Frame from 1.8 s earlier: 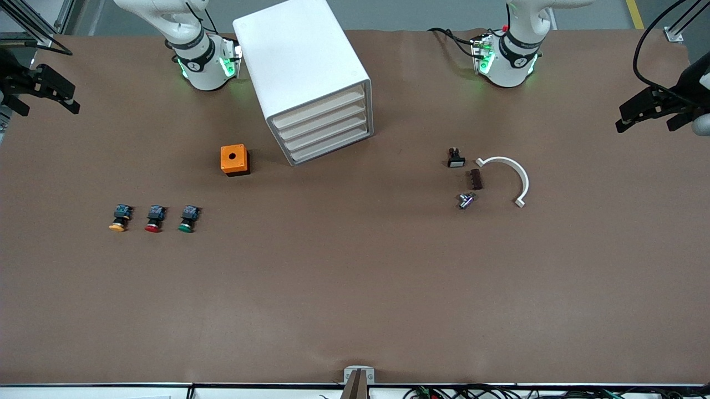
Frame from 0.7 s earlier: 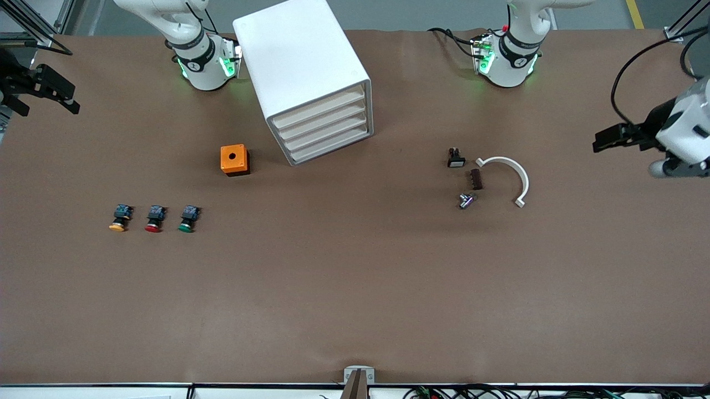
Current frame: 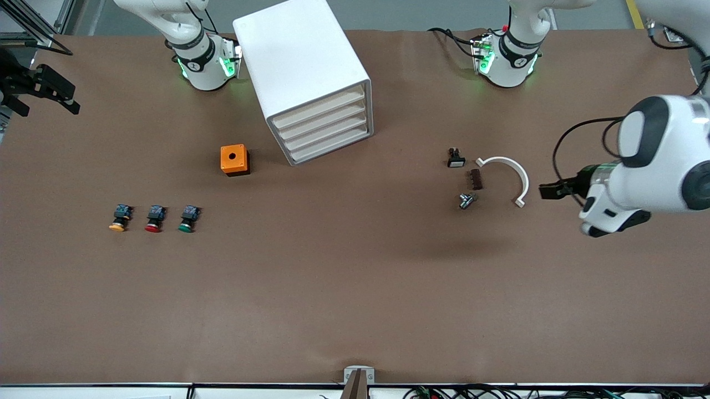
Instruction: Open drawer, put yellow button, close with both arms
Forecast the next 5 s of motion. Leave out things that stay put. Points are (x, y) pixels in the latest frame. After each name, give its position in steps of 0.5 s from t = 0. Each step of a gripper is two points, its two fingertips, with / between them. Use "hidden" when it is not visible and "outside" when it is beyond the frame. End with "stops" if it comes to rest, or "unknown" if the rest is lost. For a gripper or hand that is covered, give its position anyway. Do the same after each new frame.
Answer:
white top drawer: (298, 62) (298, 62) (298, 62) (298, 62) (298, 62) (298, 62) (298, 62) (298, 62) (304, 73) (316, 95) (328, 121)
robot's left gripper: (541, 189)/(575, 177) (470, 188)/(494, 163) (418, 182)/(431, 150) (384, 163)/(388, 135) (366, 142)/(368, 123) (355, 132)/(355, 118) (344, 115)/(344, 101) (337, 98)/(337, 87) (336, 92)/(336, 90) (350, 116)/(350, 114) (369, 143)/(369, 141)
robot's right gripper: (29, 113)/(76, 110) (29, 113)/(76, 110) (29, 113)/(76, 110) (29, 113)/(76, 111) (29, 113)/(76, 111) (29, 113)/(76, 111) (29, 113)/(76, 111) (29, 113)/(76, 111) (26, 112)/(74, 110) (26, 113)/(73, 111) (31, 131)/(77, 129)

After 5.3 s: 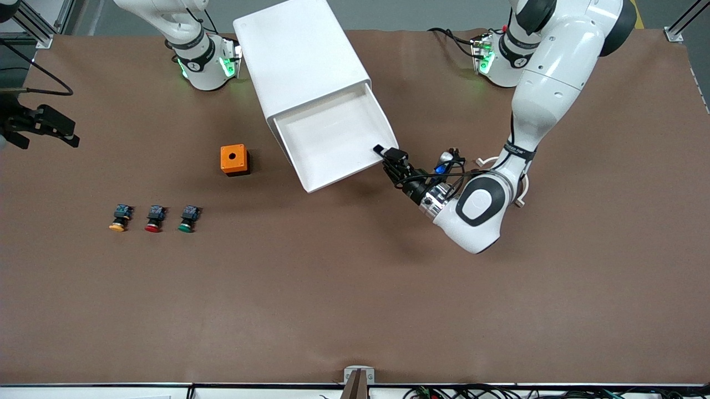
robot's left gripper: (375, 149)/(375, 147) (375, 154)/(376, 144) (388, 181)/(398, 153) (411, 195)/(434, 170) (446, 234)/(471, 216) (444, 246)/(470, 231) (452, 236)/(480, 221) (450, 232)/(480, 221) stops
robot's right gripper: (29, 145)/(76, 143) (35, 167)/(78, 167) (37, 180)/(77, 183) (64, 199)/(98, 200) (85, 201)/(116, 203) (100, 209)/(129, 211) (106, 208)/(134, 210) (108, 209)/(136, 210) (107, 211)/(135, 211) (112, 211)/(134, 212) (118, 211)/(130, 211)

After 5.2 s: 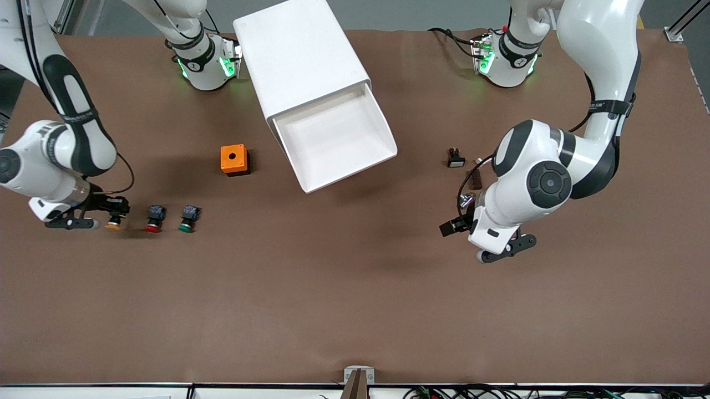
yellow push button: (117, 216) (145, 188) (174, 160) (231, 134) (294, 110) (321, 122) (327, 128) (332, 133) (336, 136) stops
robot's left gripper: (447, 231)/(478, 220) (446, 231)/(477, 219) (446, 231)/(477, 219) (443, 229)/(474, 218) (443, 229)/(474, 218) (439, 227)/(470, 217) (438, 227)/(469, 216) (427, 222)/(459, 213) (398, 212)/(428, 199) (385, 207)/(416, 194) (368, 198)/(398, 185)
robot's right gripper: (114, 210)/(126, 210) (115, 191)/(129, 192) (167, 150)/(182, 153) (239, 117)/(253, 121) (297, 98)/(312, 101) (324, 110)/(338, 115) (335, 121)/(348, 126) (335, 126)/(349, 131) (336, 126)/(349, 131) (333, 126)/(352, 132) (329, 122)/(361, 132)

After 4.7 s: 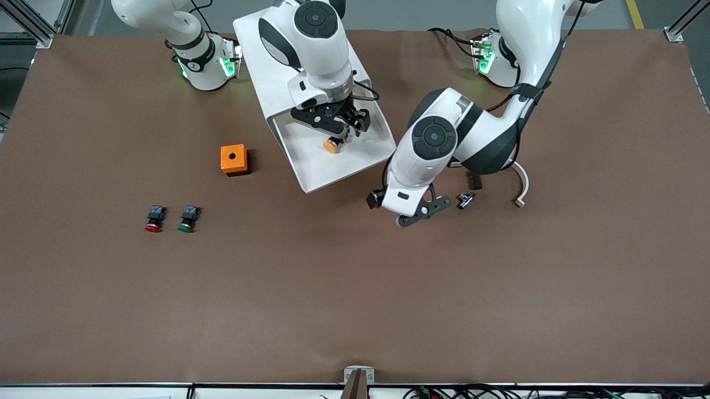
white top drawer: (332, 132) (332, 132) (332, 132) (324, 120) (315, 102) (308, 87) (302, 72) (299, 63) stops
yellow push button: (336, 139) (336, 139) (336, 139) (330, 128) (321, 112) (317, 105) hidden hidden hidden hidden hidden
robot's left gripper: (377, 204)/(407, 190) (360, 192)/(390, 179) (351, 185)/(382, 172) (339, 173)/(368, 159) (325, 158)/(353, 144) (316, 144)/(343, 130) (308, 134)/(335, 119) (307, 132)/(334, 117) (327, 163)/(356, 150) (379, 190)/(411, 180) (466, 187)/(500, 180)
robot's right gripper: (330, 123)/(358, 133) (320, 124)/(354, 132) (252, 140)/(292, 141) (149, 159)/(191, 158) (67, 160)/(108, 161) (67, 165)/(108, 165) (63, 166)/(104, 167) (50, 166)/(93, 167) (40, 157)/(84, 158) (29, 134)/(74, 135) (42, 123)/(85, 124)

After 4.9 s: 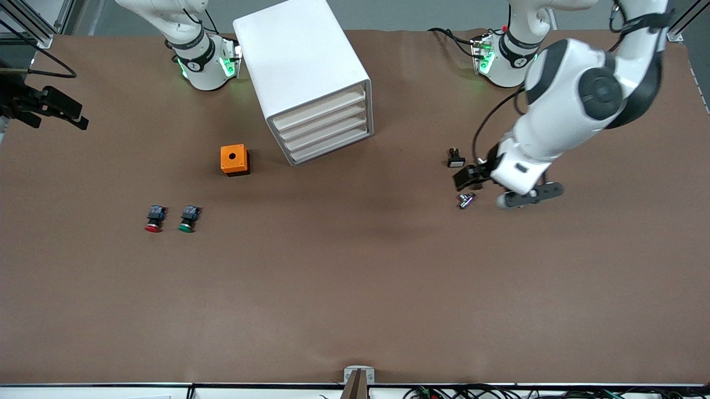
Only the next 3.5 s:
robot's left gripper: (457, 188)/(490, 181) (541, 175)/(575, 168) (575, 170)/(610, 163) (596, 165)/(634, 159) (604, 152)/(643, 146) (607, 136)/(648, 131) (609, 131)/(650, 126) (612, 128)/(655, 122)

